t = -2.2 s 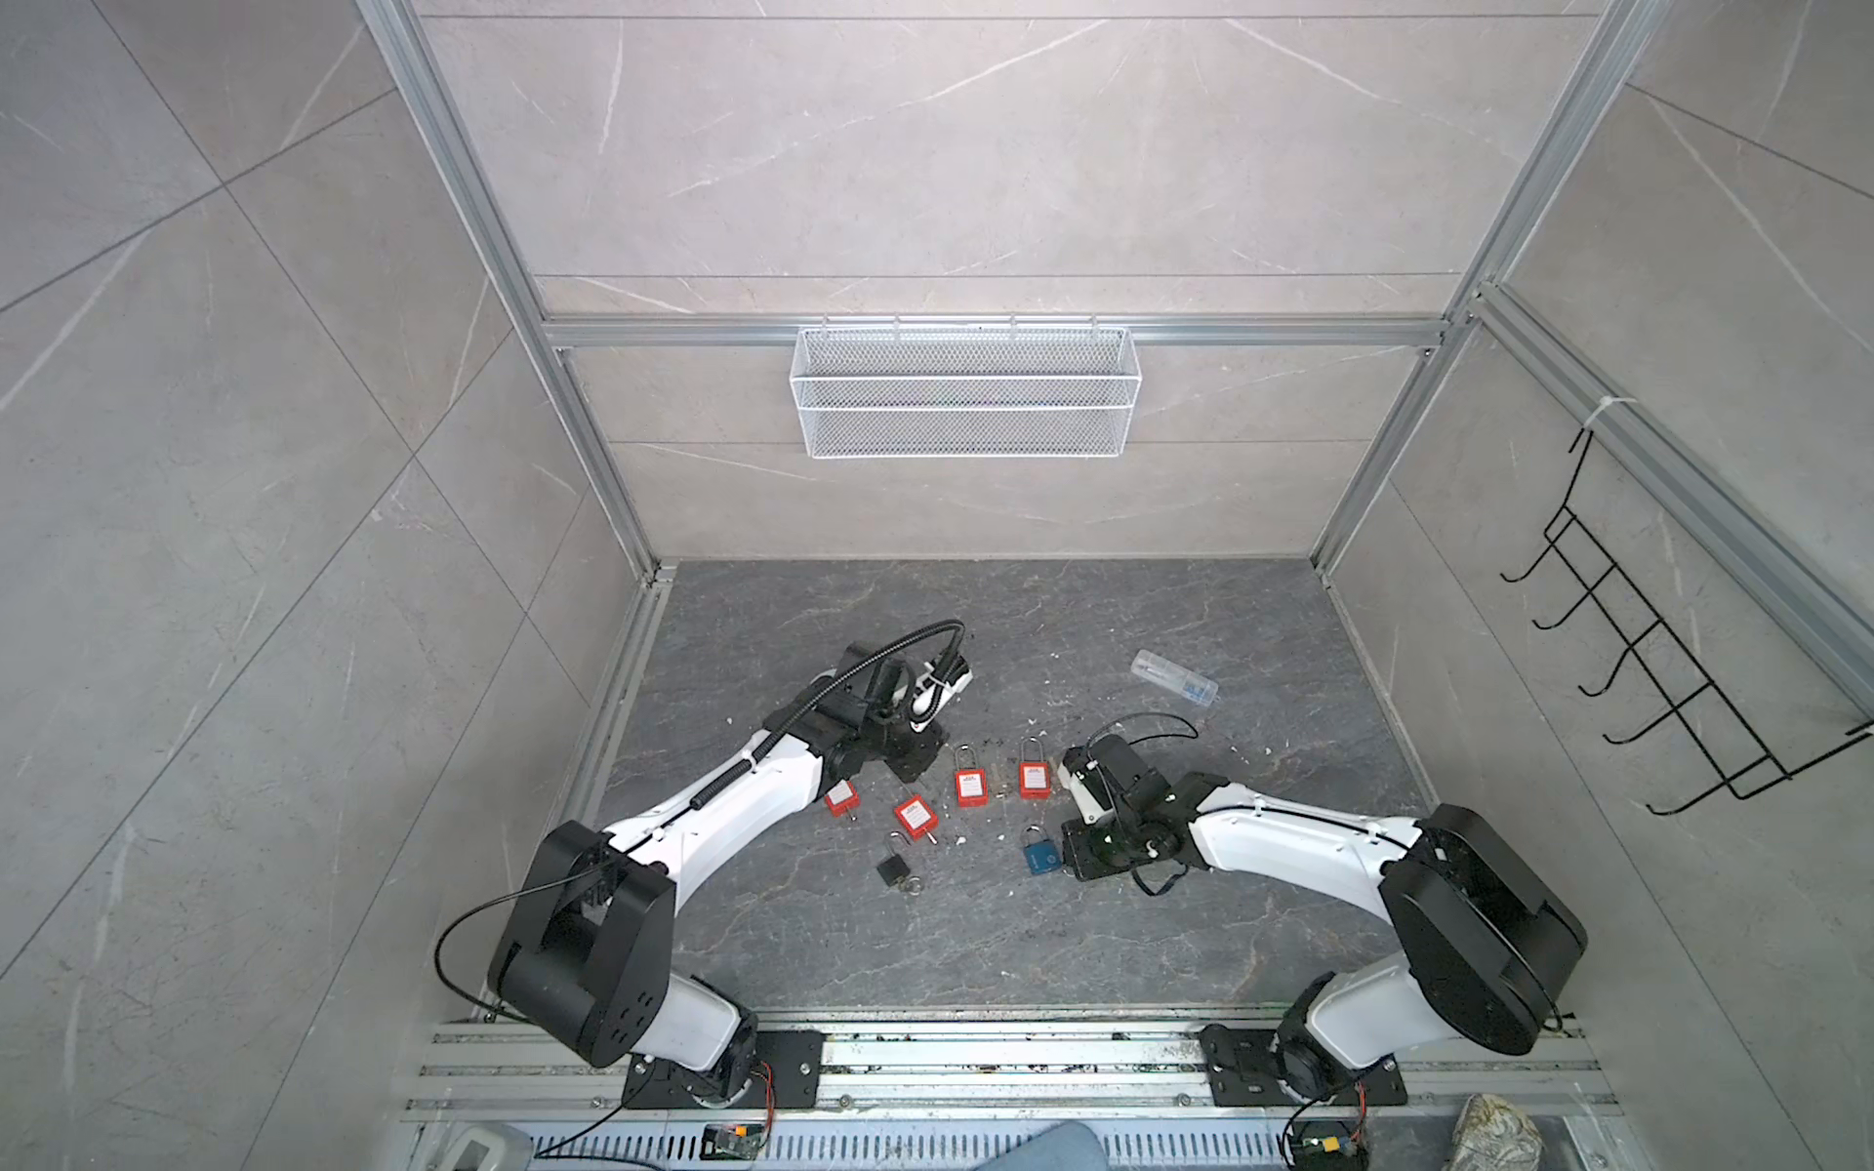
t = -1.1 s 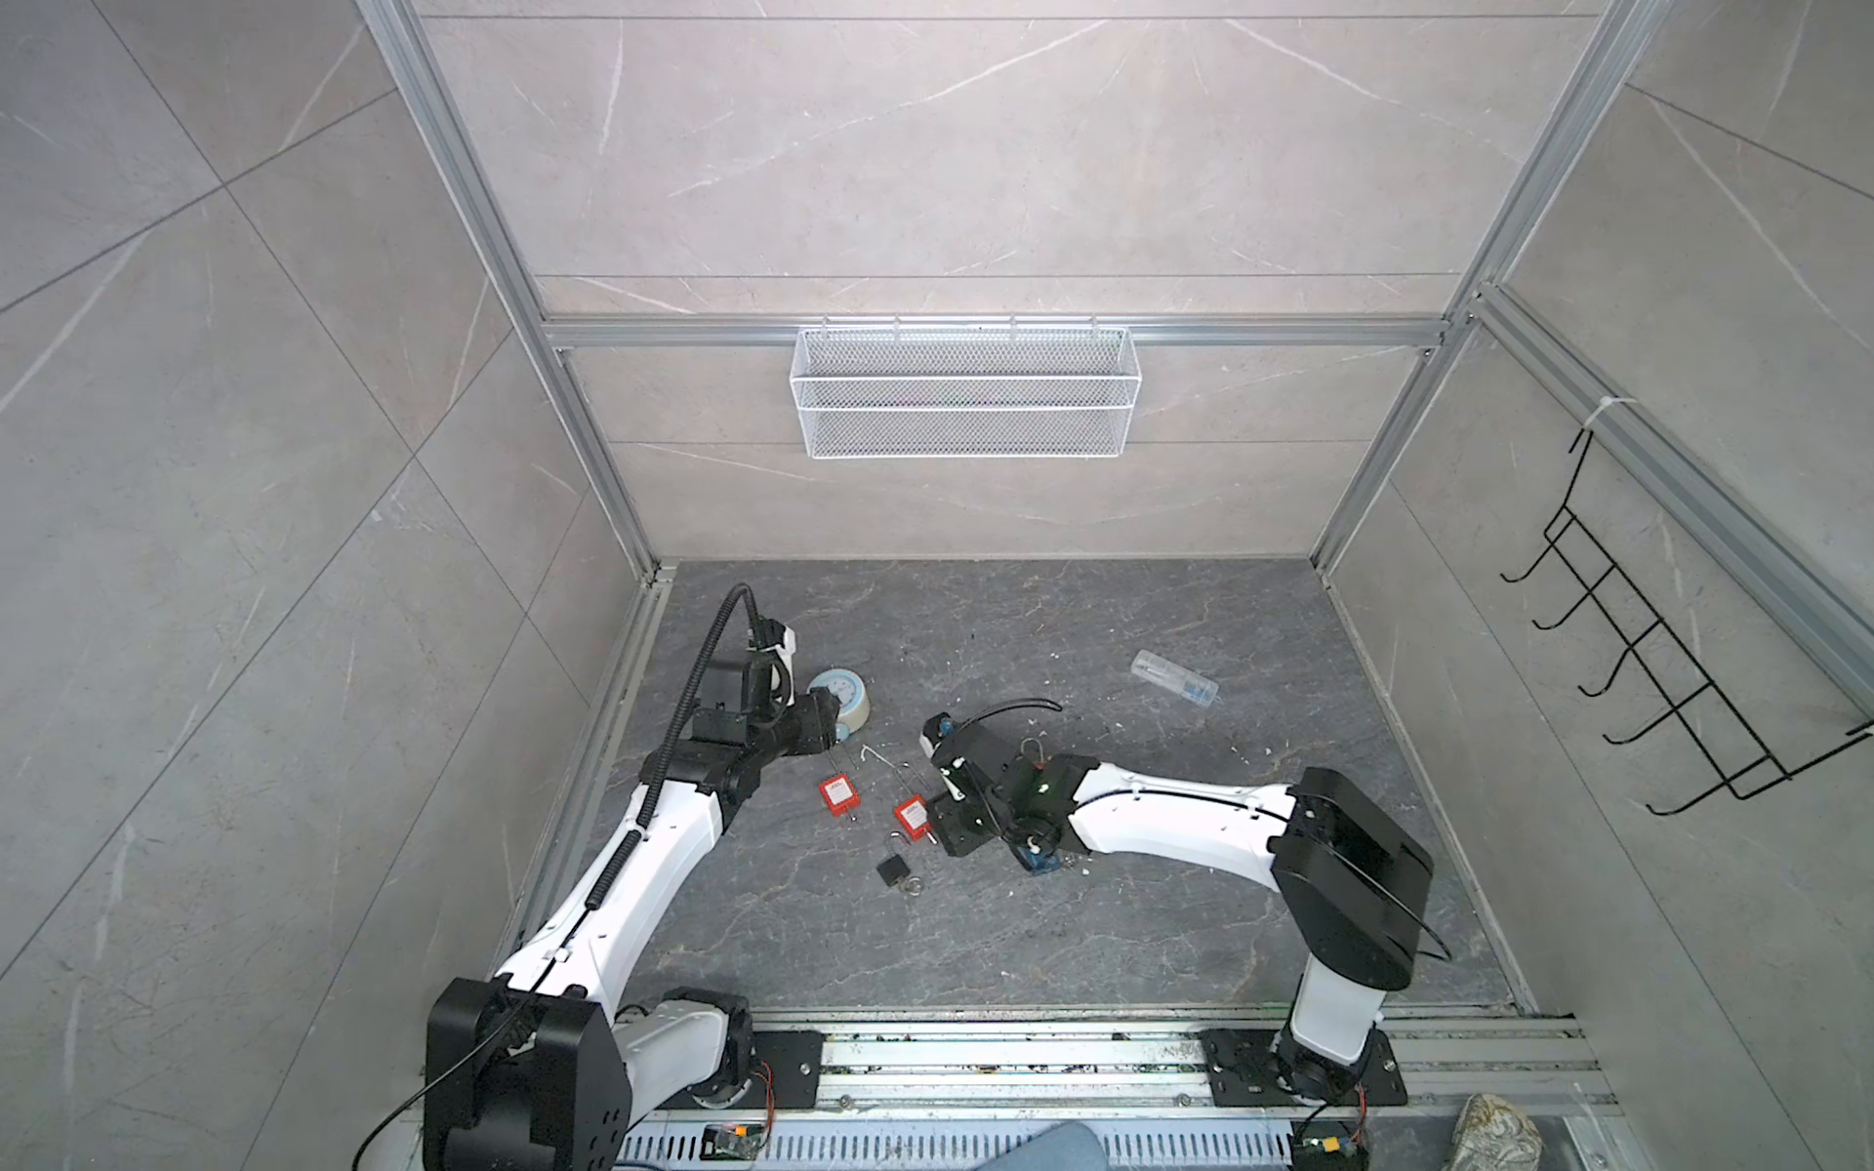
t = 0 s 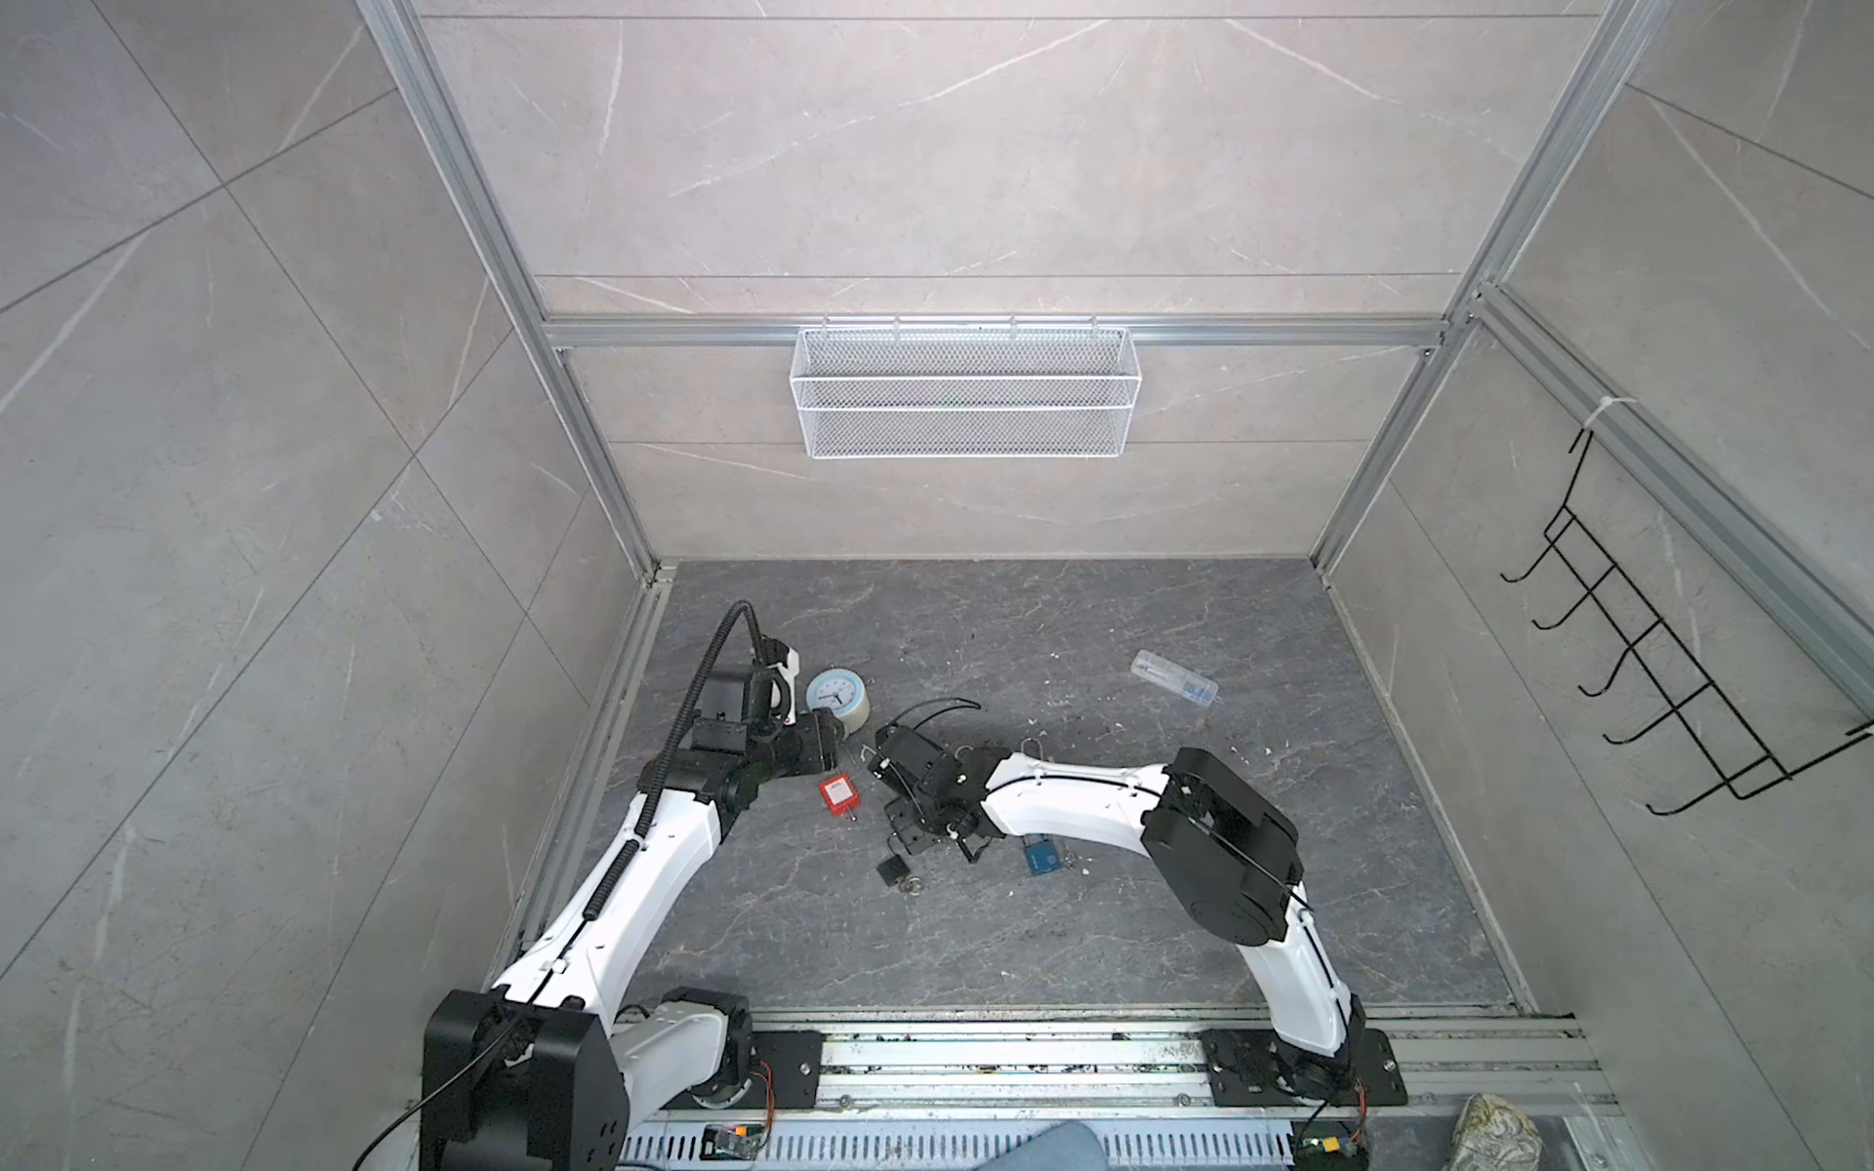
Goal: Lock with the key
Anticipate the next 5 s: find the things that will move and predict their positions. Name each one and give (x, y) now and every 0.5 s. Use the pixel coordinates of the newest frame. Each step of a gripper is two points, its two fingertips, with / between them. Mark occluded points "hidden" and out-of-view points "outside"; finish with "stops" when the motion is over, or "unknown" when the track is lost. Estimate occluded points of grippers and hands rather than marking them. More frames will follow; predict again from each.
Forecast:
red padlock: hidden hidden hidden (990, 817) (997, 820) hidden hidden hidden (1022, 828) (1028, 837) (1038, 832)
robot's left gripper: (797, 735)/(839, 730) (805, 736)/(846, 734) (852, 733)/(884, 754) (927, 765)/(941, 809) (947, 782)/(952, 805) (956, 799)/(957, 801) (962, 799)/(963, 801) (975, 814)/(975, 815) (979, 823)/(979, 824) (999, 841)/(999, 842) (1009, 830)/(1009, 831)
robot's right gripper: (902, 822)/(932, 803) (911, 820)/(932, 802) (962, 806)/(976, 777) (994, 825)/(1001, 791) (999, 832)/(1004, 797) (1004, 829)/(1006, 794) (1025, 833)/(1029, 779) (1042, 828)/(1044, 795) (1040, 839)/(1040, 820) (1043, 855)/(1042, 837) (1051, 849)/(1051, 817)

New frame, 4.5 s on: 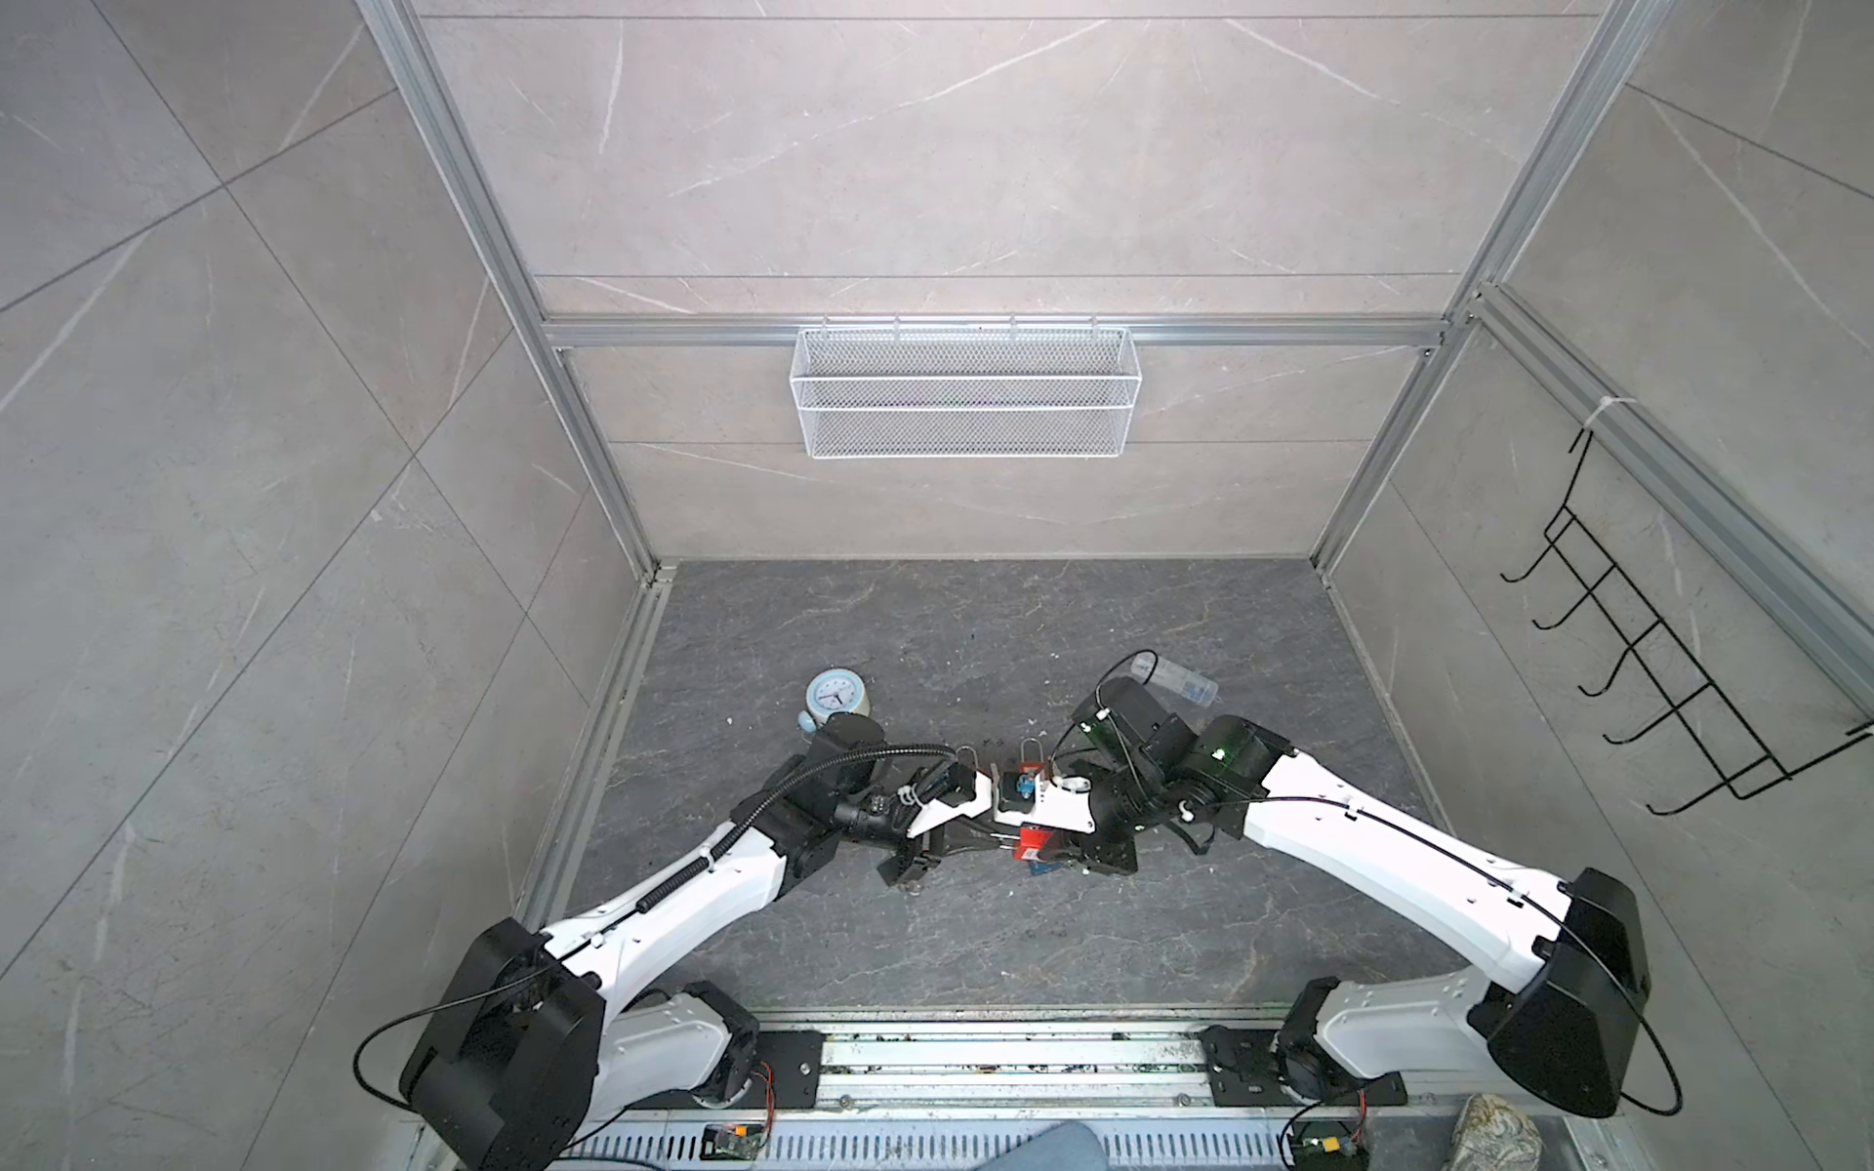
red padlock: (1028, 837) (1037, 832) (1046, 827) (1050, 820) (1054, 812) (1058, 817) (1058, 823) (1054, 822) (1028, 818) (997, 831) (971, 856)
robot's left gripper: (999, 842)/(999, 843) (1008, 831)/(1008, 832) (1012, 824)/(1012, 826) (1014, 822)/(1014, 824) (1017, 815)/(1017, 817) (1021, 816)/(1021, 817) (1023, 822)/(1023, 823) (1013, 819)/(1013, 820) (992, 811)/(992, 812) (958, 811)/(958, 813) (941, 840)/(941, 840)
robot's right gripper: (1042, 855)/(1041, 838) (1051, 847)/(1051, 823) (1091, 846)/(1095, 794) (1089, 849)/(1091, 822) (1094, 819)/(1097, 793) (1111, 832)/(1111, 810) (1101, 835)/(1101, 832) (1100, 836)/(1100, 833) (1109, 831)/(1109, 829) (1126, 818)/(1126, 816) (1119, 776)/(1120, 774)

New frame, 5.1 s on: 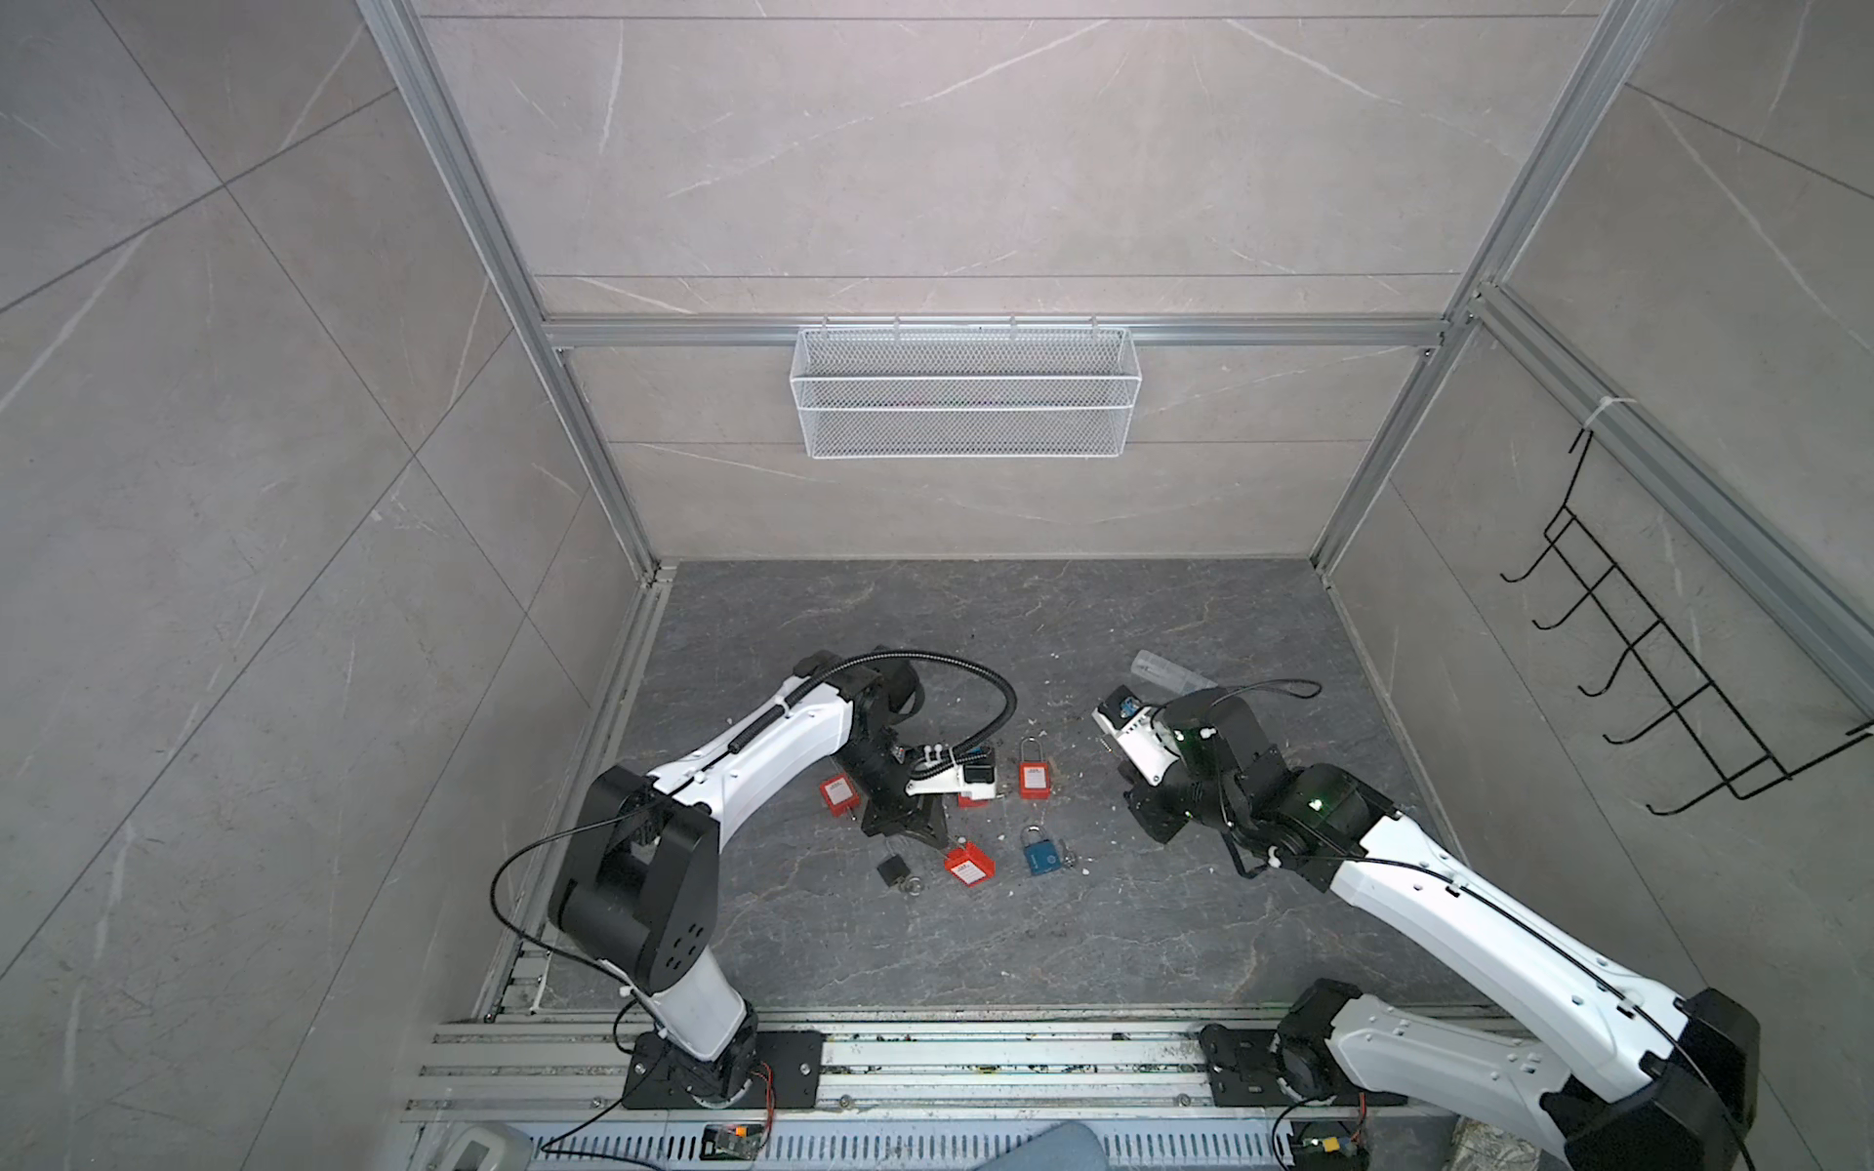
robot's left gripper: (942, 843)/(942, 844) (949, 847)/(949, 848) (966, 839)/(964, 847) (971, 822)/(970, 838) (985, 798)/(984, 836) (941, 777)/(958, 815) (903, 745)/(932, 775) (894, 740)/(925, 769) (851, 728)/(892, 750) (756, 720)/(821, 722) (756, 731)/(821, 732)
robot's right gripper: (1123, 770)/(1125, 769) (1125, 773)/(1127, 772) (1133, 772)/(1135, 771) (1136, 782)/(1138, 781) (1125, 803)/(1127, 803) (1055, 862)/(1057, 861) (1013, 868)/(1015, 867) (996, 867)/(1017, 857) (951, 833)/(978, 818) (881, 881)/(906, 859) (881, 880)/(907, 856)

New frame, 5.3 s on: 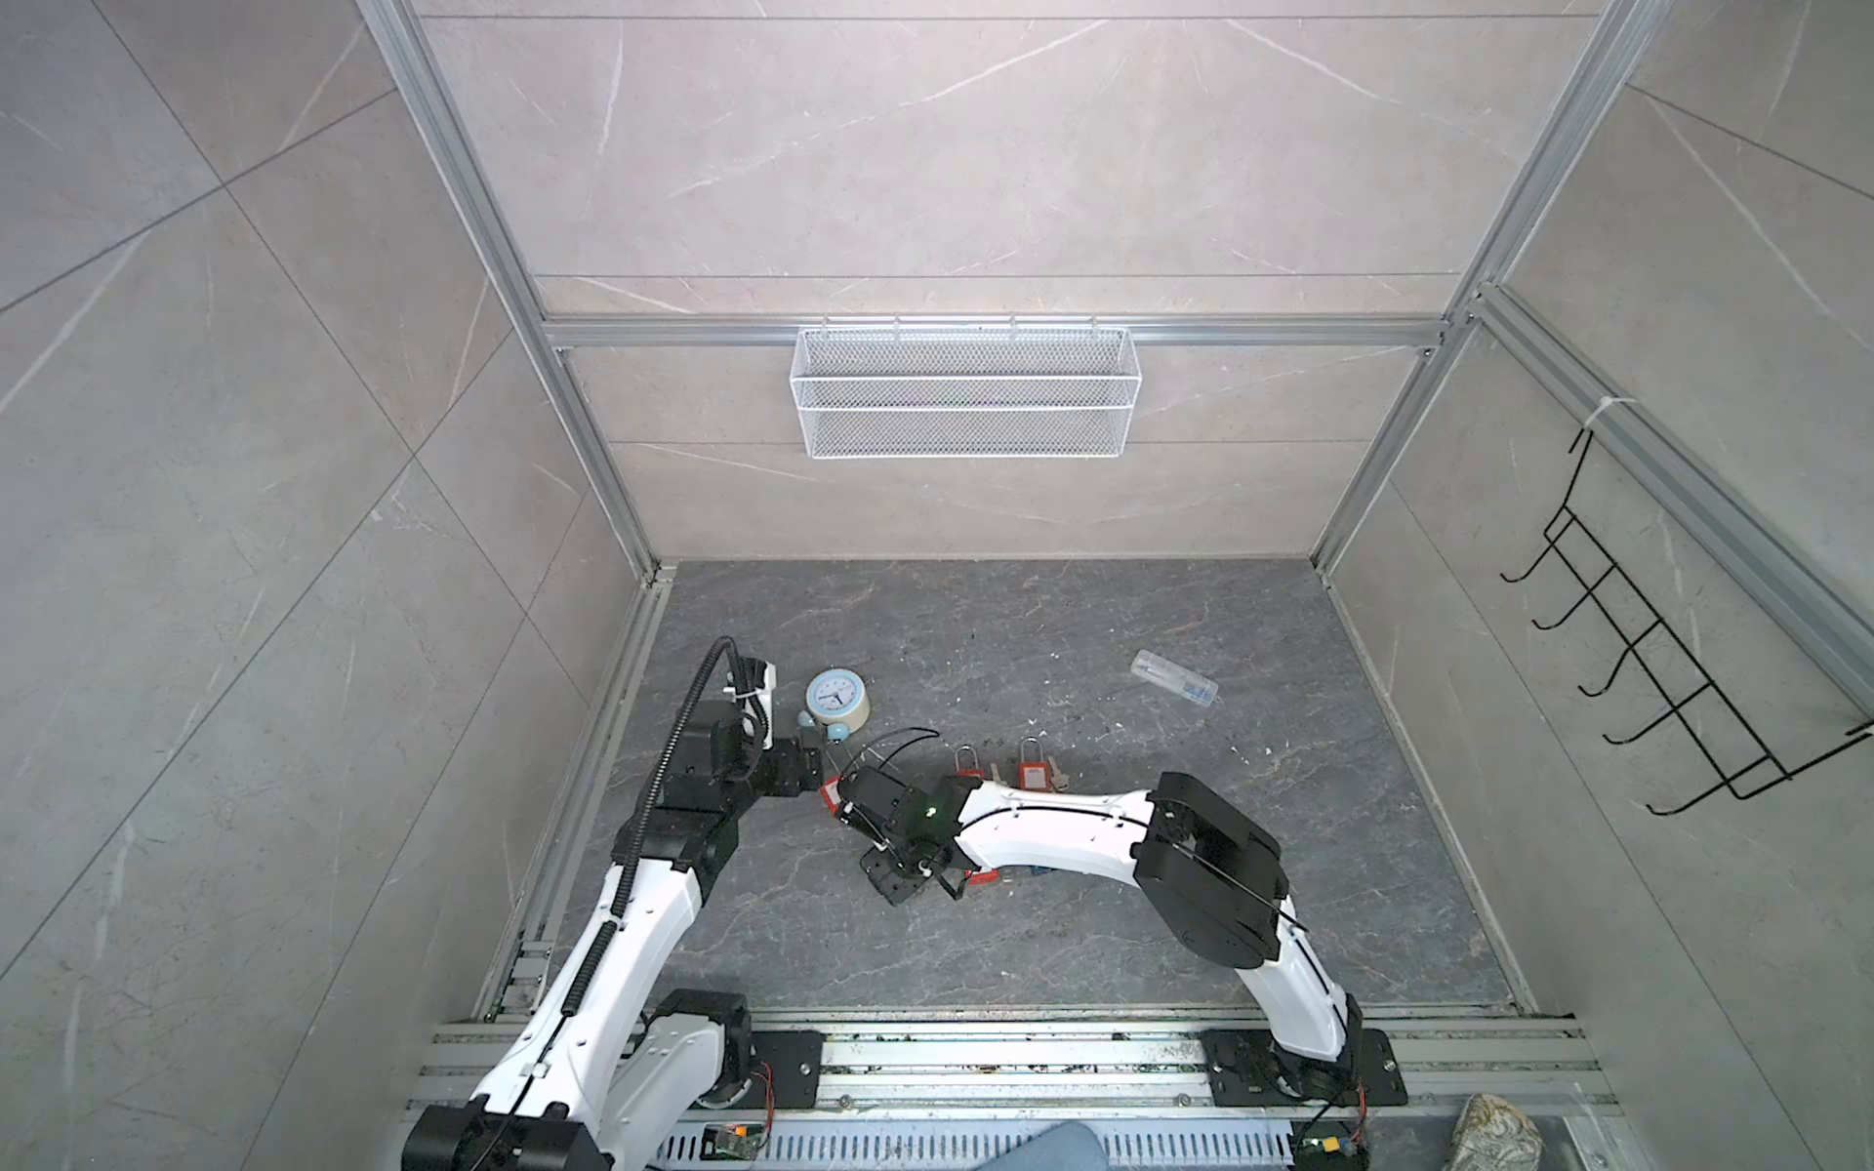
robot's left gripper: (757, 732)/(822, 733) (762, 738)/(826, 740) (763, 734)/(823, 737) (810, 719)/(859, 741) (863, 732)/(894, 773) (932, 779)/(939, 822) (967, 795)/(967, 829) (981, 808)/(980, 836) (991, 827)/(991, 828) (997, 815)/(997, 816) (991, 797)/(992, 798)
robot's right gripper: (883, 877)/(907, 854) (889, 874)/(910, 855) (907, 874)/(925, 857) (939, 840)/(952, 816) (994, 840)/(1000, 813) (1018, 846)/(1019, 819) (1018, 858)/(1018, 831) (1014, 863)/(1014, 837) (1014, 859)/(1014, 833) (1025, 823)/(1038, 759) (1048, 821)/(1060, 767)

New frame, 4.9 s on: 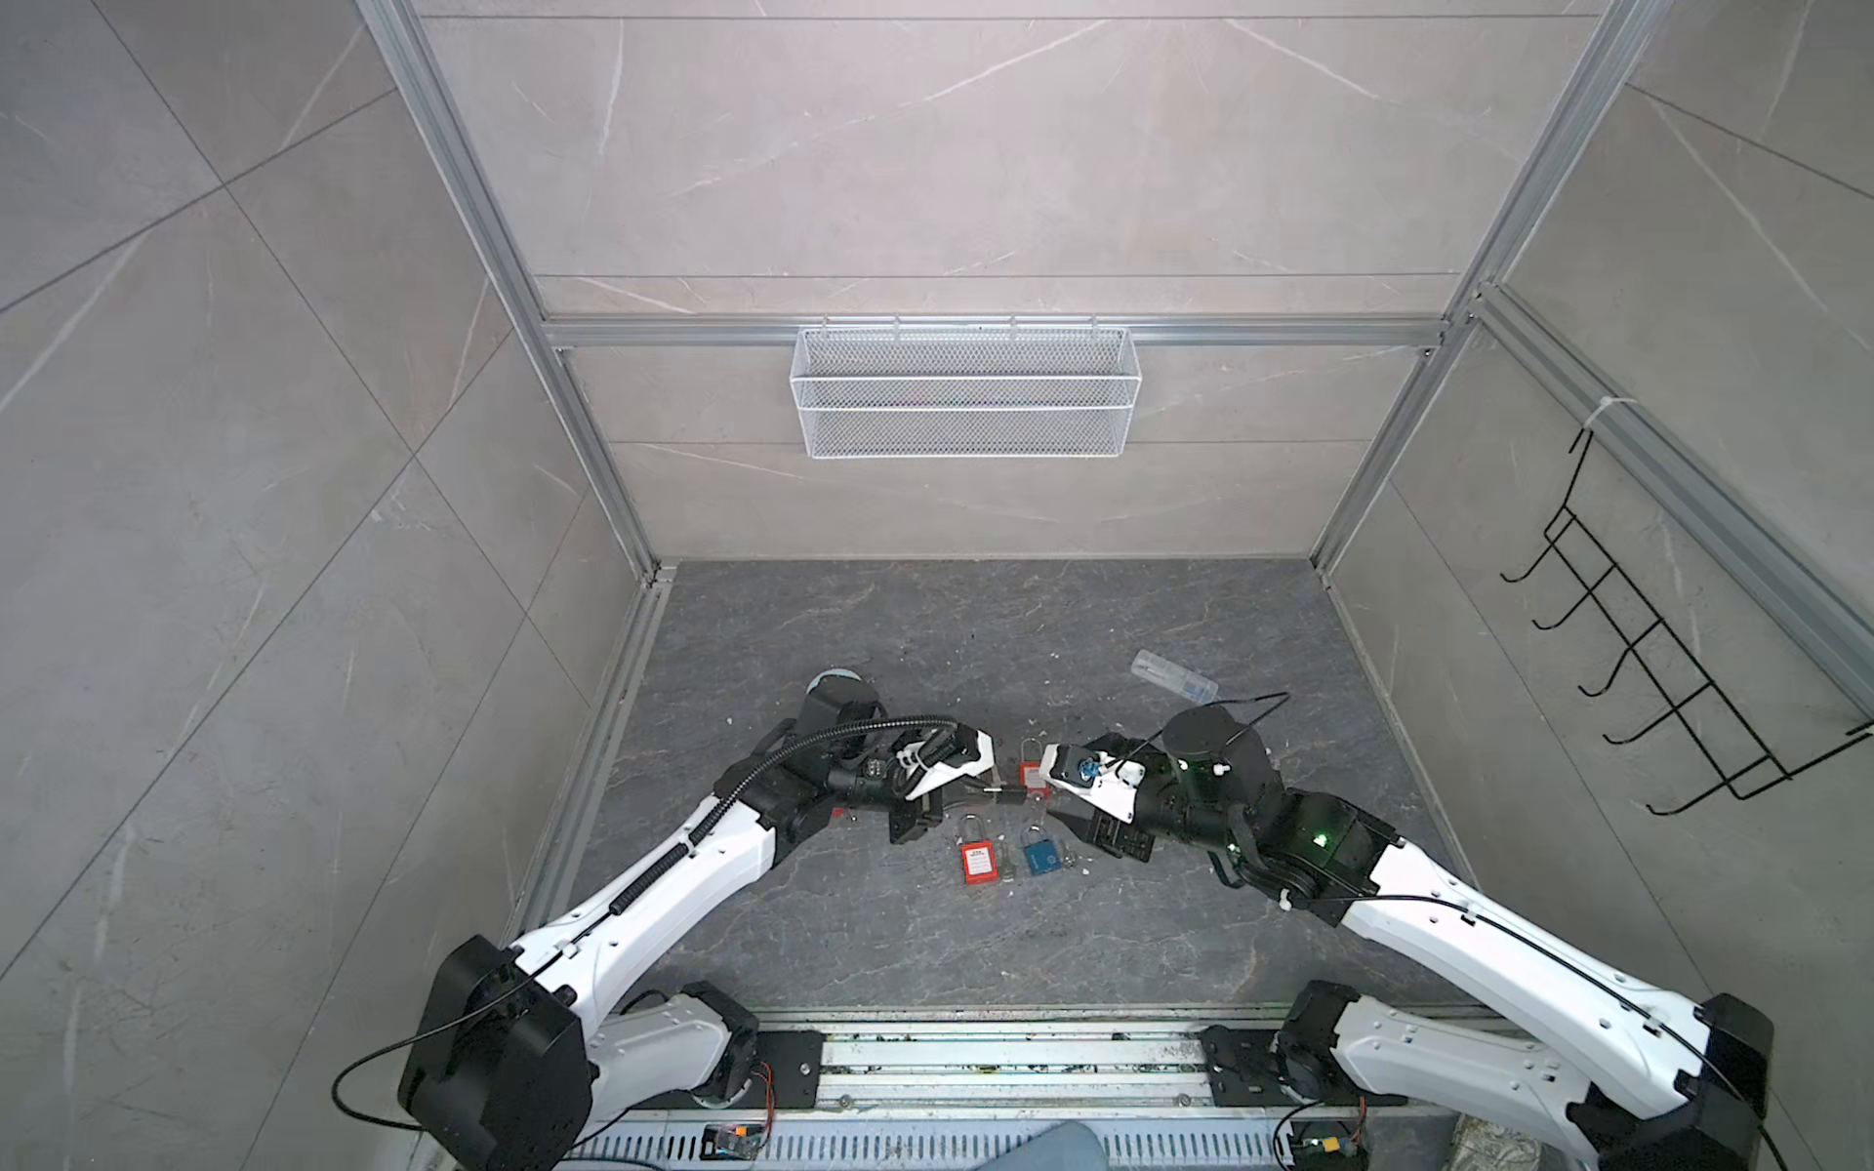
robot's left gripper: (989, 794)/(989, 795) (994, 807)/(994, 808) (993, 814)/(993, 815) (991, 812)/(992, 823) (983, 809)/(984, 827) (986, 824)/(986, 825) (994, 831)/(994, 832) (995, 836)/(995, 837) (1007, 834)/(1007, 835) stops
robot's right gripper: (1051, 810)/(1068, 754) (1031, 832)/(1034, 798) (1018, 832)/(1019, 815) (1017, 833)/(1017, 821) (1015, 837)/(1015, 824) (1015, 836)/(1015, 823) (1016, 845)/(1016, 833) stops

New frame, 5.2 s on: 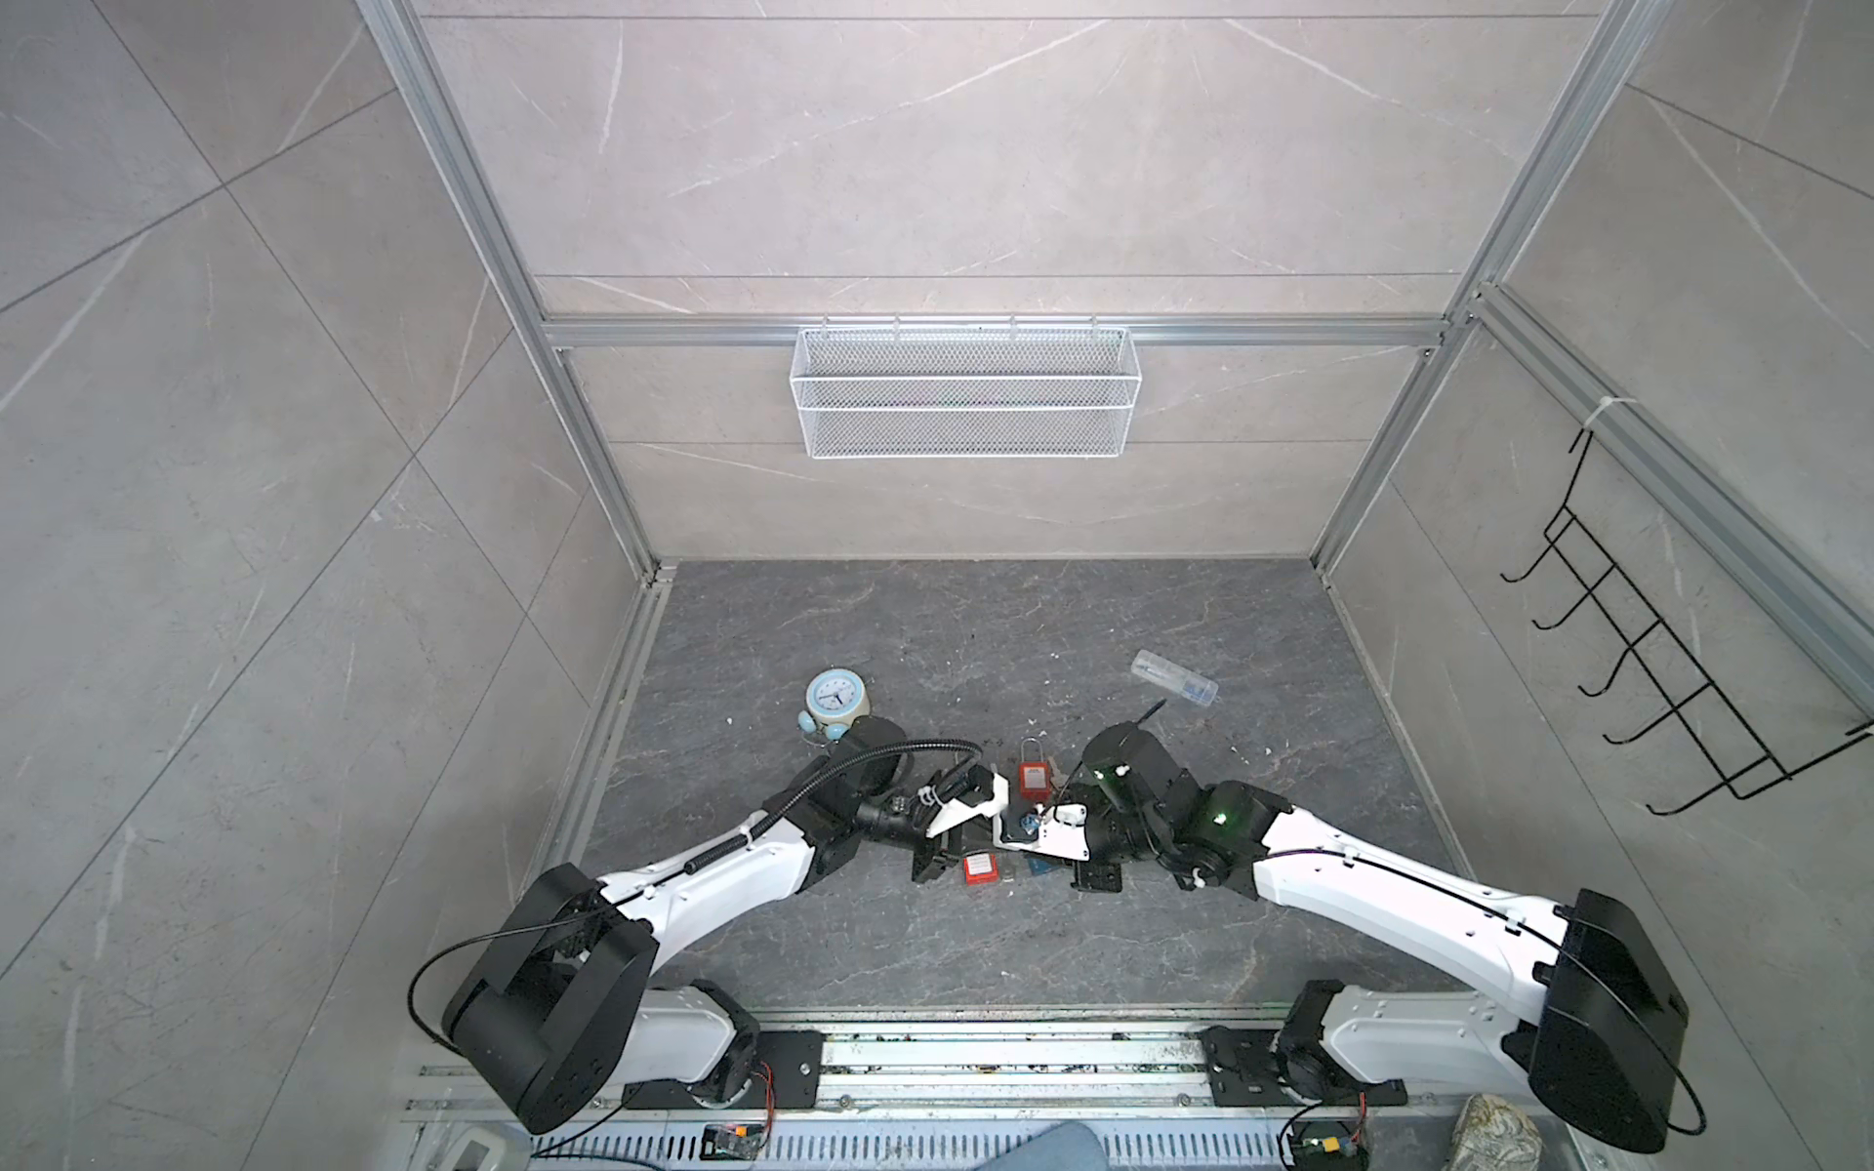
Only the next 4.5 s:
small black padlock: hidden hidden (997, 826) (994, 828) (991, 828) (979, 833) (946, 859) (918, 882) stops
robot's left gripper: (1016, 846)/(1016, 847) (1004, 851)/(1004, 852) (985, 834)/(985, 835) (984, 836)/(984, 837) (981, 838)/(981, 839) (966, 830)/(966, 831) (928, 857)/(928, 858) (906, 878)/(906, 878) (903, 877)/(903, 878) (912, 845)/(914, 863)
robot's right gripper: (1023, 855)/(1022, 842) (1018, 861)/(1016, 844) (1047, 844)/(1049, 809) (1033, 846)/(1034, 832) (1026, 843)/(1026, 841) (1050, 843)/(1050, 841) (1068, 816)/(1069, 814) (1078, 811)/(1079, 810) (1068, 809)/(1069, 808) (1044, 831)/(1045, 830)

